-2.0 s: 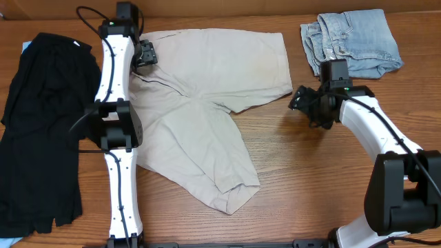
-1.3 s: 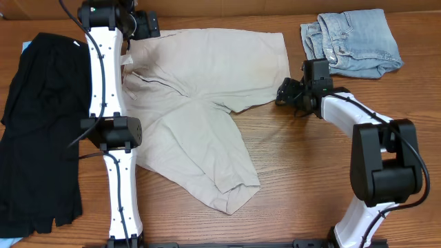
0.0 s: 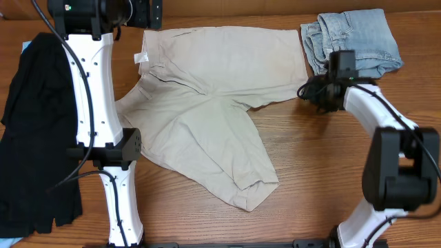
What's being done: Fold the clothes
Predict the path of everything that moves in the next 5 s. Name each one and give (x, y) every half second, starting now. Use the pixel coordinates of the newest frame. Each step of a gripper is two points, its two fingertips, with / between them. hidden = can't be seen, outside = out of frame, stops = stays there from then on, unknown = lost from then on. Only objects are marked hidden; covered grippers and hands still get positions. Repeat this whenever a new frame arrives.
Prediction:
beige shorts: (212, 105) (212, 105) (212, 105) (212, 105) (212, 105) (213, 105) (217, 105) (229, 105) (233, 105) stops
robot's left gripper: (121, 8)/(160, 11) (99, 12)/(146, 15) (102, 67)/(145, 65) (120, 88)/(156, 86) (121, 86)/(157, 84) (121, 85)/(157, 83) (121, 83)/(157, 81) (121, 80)/(157, 78) (118, 88)/(154, 86) (101, 76)/(143, 70) (166, 76)/(194, 75)
robot's right gripper: (302, 92)/(317, 99) (288, 104)/(316, 111) (244, 166)/(271, 166) (229, 190)/(256, 189) (235, 186)/(261, 185) (246, 183)/(260, 181) (273, 164)/(273, 164) (315, 126)/(315, 126) (320, 114)/(334, 122) (333, 101)/(363, 115) (326, 103)/(357, 119)

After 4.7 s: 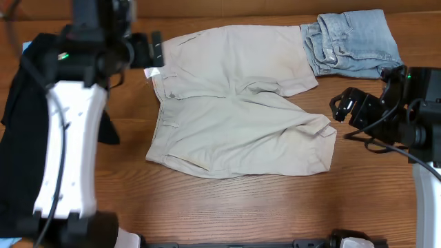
beige shorts: (234, 105) (234, 105) (233, 105) (219, 103) (211, 102) stops
robot's left gripper: (126, 48)/(164, 46) (173, 88)/(199, 87) (171, 97)/(198, 97) (149, 97)/(178, 97) (133, 76)/(166, 78) (114, 73)/(155, 71) (99, 126)/(143, 115) (127, 169)/(149, 140) (127, 173)/(142, 144) (138, 163)/(141, 156) (141, 164)/(141, 163)
robot's right gripper: (331, 103)/(364, 119) (324, 103)/(356, 119) (323, 102)/(354, 119) (319, 103)/(349, 119) (318, 105)/(348, 122) (336, 119)/(370, 138) (348, 136)/(379, 164) (326, 138)/(354, 163) (302, 136)/(332, 155) (298, 144)/(325, 160) (296, 153)/(318, 170)

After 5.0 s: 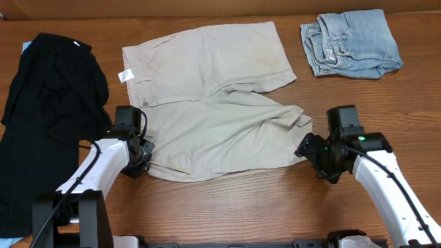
beige shorts: (211, 103) (211, 103) (211, 103) (211, 103) (214, 94) (222, 92) (223, 101) (223, 105) (222, 102) (214, 95) (209, 93)
robot's left gripper: (141, 164)/(141, 163) (141, 165)/(142, 164) (141, 165)/(142, 164) (140, 165)/(141, 164) (134, 150)/(135, 149) (119, 124)/(120, 123) (113, 131)/(114, 130) (129, 137)/(130, 136) (123, 123)/(124, 122) (91, 105)/(114, 79) (99, 105)/(126, 84)
robot's right gripper: (296, 153)/(317, 170) (294, 154)/(308, 166) (291, 148)/(302, 156) (296, 161)/(301, 164) (315, 148)/(315, 148) (338, 116)/(338, 116) (347, 122)/(347, 122) (316, 85)/(316, 85) (286, 63)/(286, 63) (264, 46)/(293, 52) (271, 69)/(302, 76)

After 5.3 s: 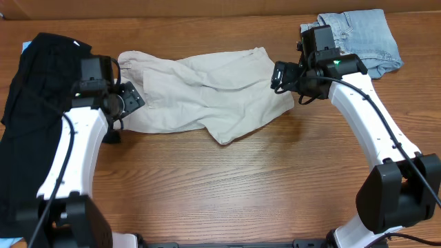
beige shorts: (207, 93) (205, 98) (201, 104) (200, 106) (199, 106) (199, 106) (199, 106) (198, 106) (217, 105) (230, 109) (235, 110)
robot's left gripper: (112, 114)/(135, 99) (129, 118)/(130, 117) (130, 145)/(130, 145) (122, 145)/(135, 139) (105, 102)/(135, 84) (108, 100)/(138, 83) (115, 100)/(145, 85) (118, 105)/(148, 91) (118, 105)/(148, 90) (125, 106)/(154, 92) (149, 119)/(173, 112)
robot's right gripper: (273, 80)/(304, 87) (280, 82)/(292, 85) (279, 93)/(287, 95) (270, 99)/(272, 99) (274, 111)/(275, 111) (302, 120)/(302, 120) (281, 101)/(298, 111) (269, 100)/(279, 104) (302, 108)/(302, 108) (316, 118)/(316, 118) (311, 102)/(326, 118)

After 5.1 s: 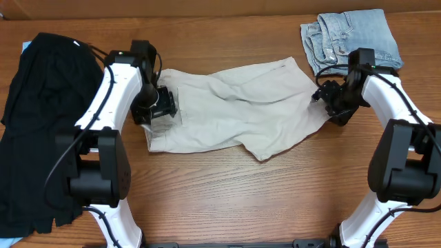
beige shorts: (236, 110) (236, 110) (236, 110) (233, 111) (229, 115) (230, 117) (228, 107) (224, 93) stops
robot's left gripper: (152, 124)/(172, 117) (152, 134)/(168, 128) (151, 127)/(168, 121) (158, 130)/(158, 130) (149, 133)/(150, 133) (143, 163)/(166, 158) (149, 143)/(165, 140) (124, 116)/(150, 110) (120, 88)/(151, 83) (119, 89)/(144, 84) (130, 91)/(147, 88)
robot's right gripper: (313, 101)/(329, 118) (316, 99)/(333, 116) (316, 99)/(334, 116) (316, 99)/(334, 116) (315, 99)/(335, 116) (312, 95)/(332, 111) (302, 89)/(321, 102) (297, 85)/(316, 97) (285, 76)/(304, 83) (285, 79)/(305, 85) (285, 80)/(305, 86)

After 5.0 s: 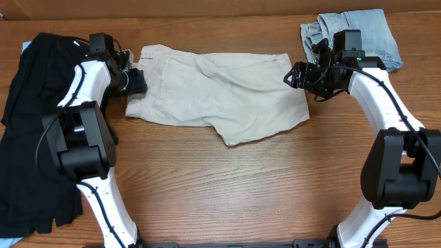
beige shorts: (223, 93) (222, 93) (196, 92) (213, 97) (221, 99) (222, 100) (224, 100) (224, 100) (224, 99) (226, 100) (228, 101)
robot's left gripper: (130, 91)/(147, 88) (142, 91)/(142, 91) (120, 64)/(121, 64) (174, 55)/(175, 55) (225, 65)/(227, 66) (217, 76)/(248, 79) (190, 46)/(226, 50) (138, 49)/(174, 43) (155, 63)/(189, 60) (158, 73)/(191, 70) (155, 72)/(188, 69)
robot's right gripper: (285, 80)/(305, 86) (288, 80)/(296, 82) (272, 89)/(272, 89) (270, 95)/(270, 95) (271, 95)/(271, 95) (272, 92)/(280, 96) (263, 77)/(276, 77) (235, 95)/(255, 89) (248, 109)/(268, 106) (257, 109)/(283, 110) (255, 88)/(284, 91)

